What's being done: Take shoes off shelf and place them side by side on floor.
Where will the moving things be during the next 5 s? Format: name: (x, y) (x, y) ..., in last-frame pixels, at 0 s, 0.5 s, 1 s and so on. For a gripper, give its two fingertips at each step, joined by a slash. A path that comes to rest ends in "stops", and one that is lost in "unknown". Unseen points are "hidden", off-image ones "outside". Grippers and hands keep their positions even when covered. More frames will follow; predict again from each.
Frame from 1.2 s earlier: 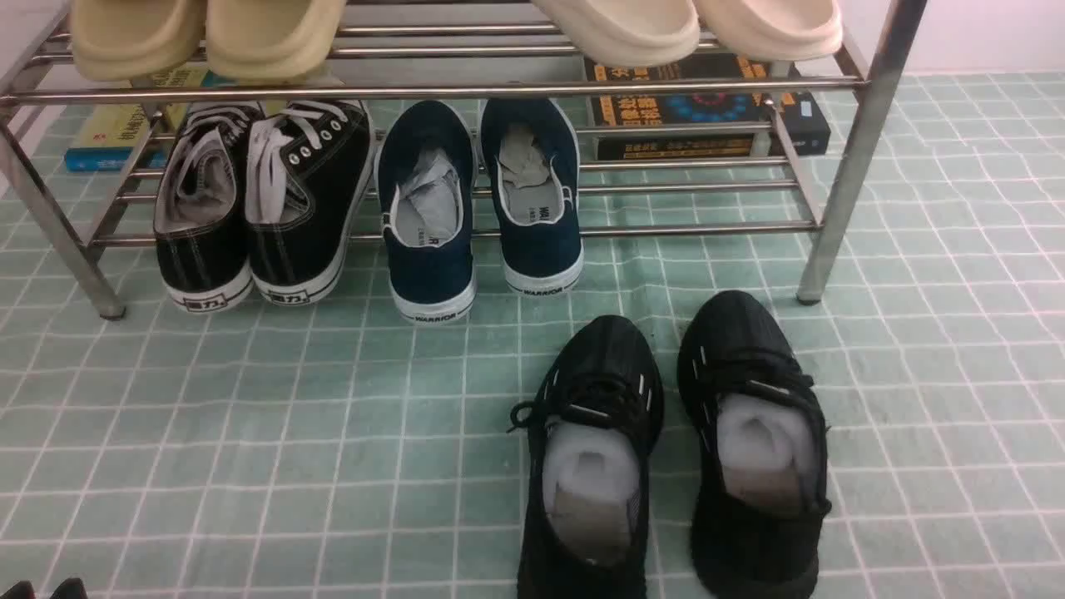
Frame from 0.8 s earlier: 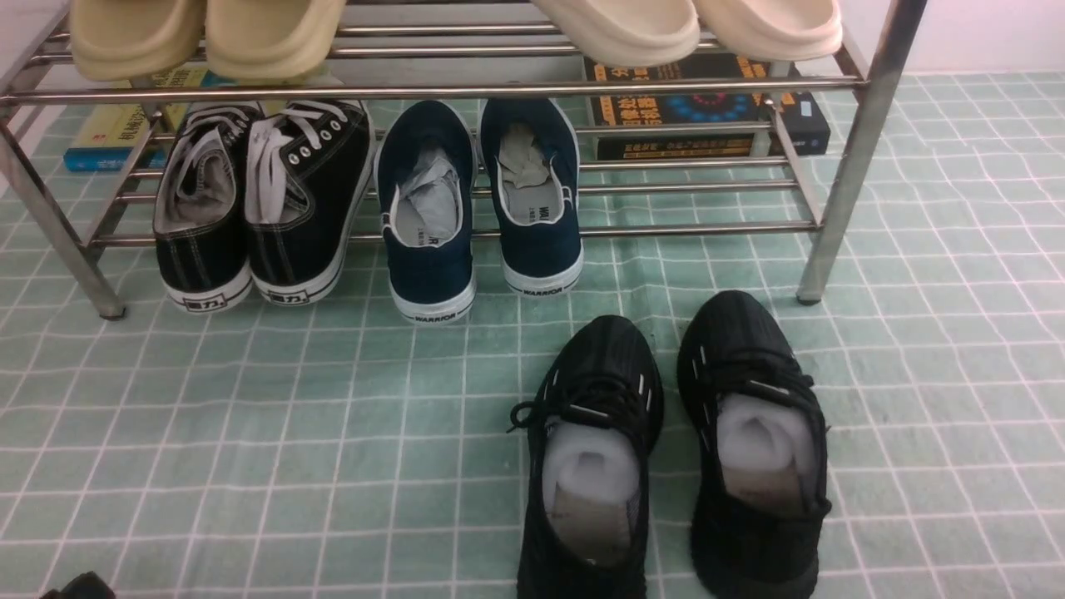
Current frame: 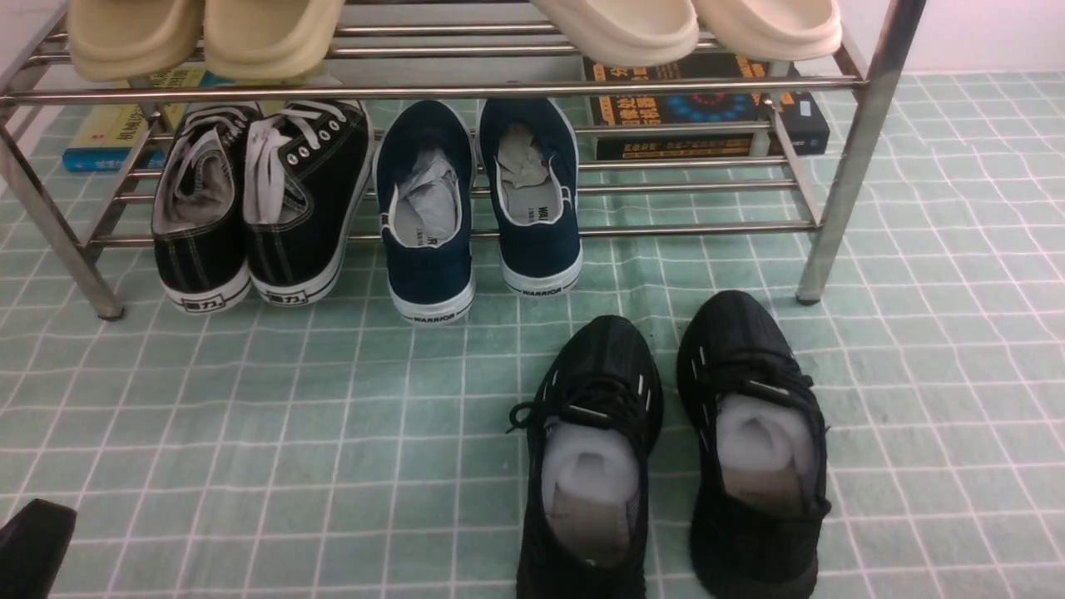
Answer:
black canvas sneaker with white laces: (206, 203) (206, 203) (206, 203) (208, 206) (196, 215) (174, 288) (151, 384) (136, 450) (137, 462) stops
robot's left gripper: (25, 539)/(26, 534) (7, 428)/(14, 422) (59, 242)/(140, 211) (129, 223)/(203, 212) (178, 242)/(181, 241) outside (9, 463)/(12, 463) (43, 477)/(46, 476) (33, 479)/(69, 467) (64, 244)/(117, 222) (234, 211)/(274, 195)

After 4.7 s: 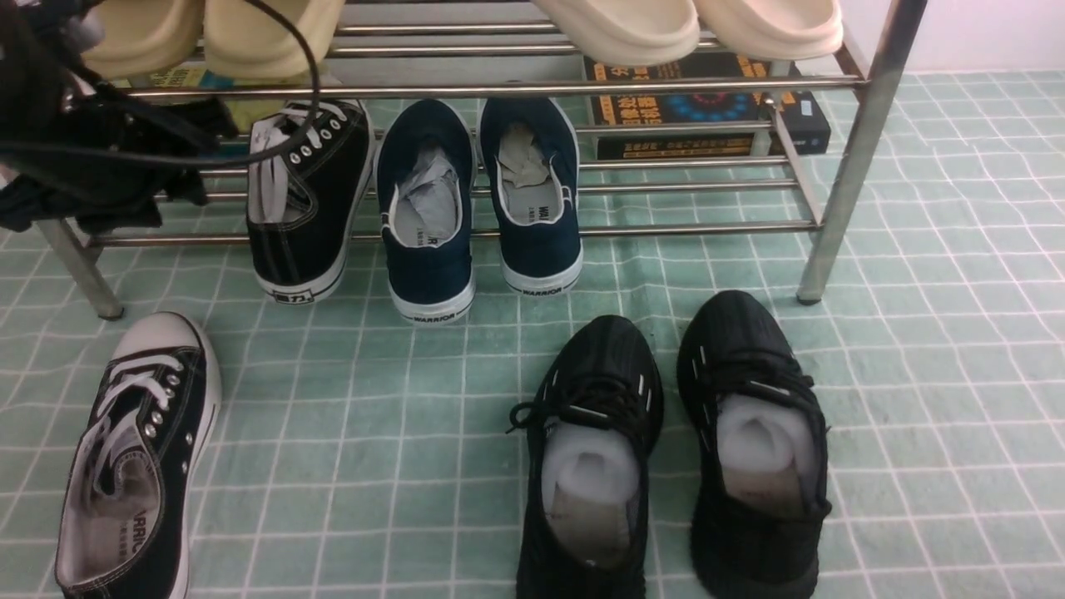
black canvas sneaker with white laces: (306, 195) (306, 195) (299, 206) (224, 271) (237, 342) (251, 413) (273, 454) stops
robot's left gripper: (163, 208)/(207, 189) (250, 231)/(288, 218) (273, 253)/(277, 251) (150, 319)/(155, 317) (176, 459)/(181, 457) (180, 474)/(189, 470) (159, 426)/(225, 402) (25, 338)/(30, 337) (89, 510)/(89, 510) (71, 534)/(74, 534) (51, 561)/(56, 562)

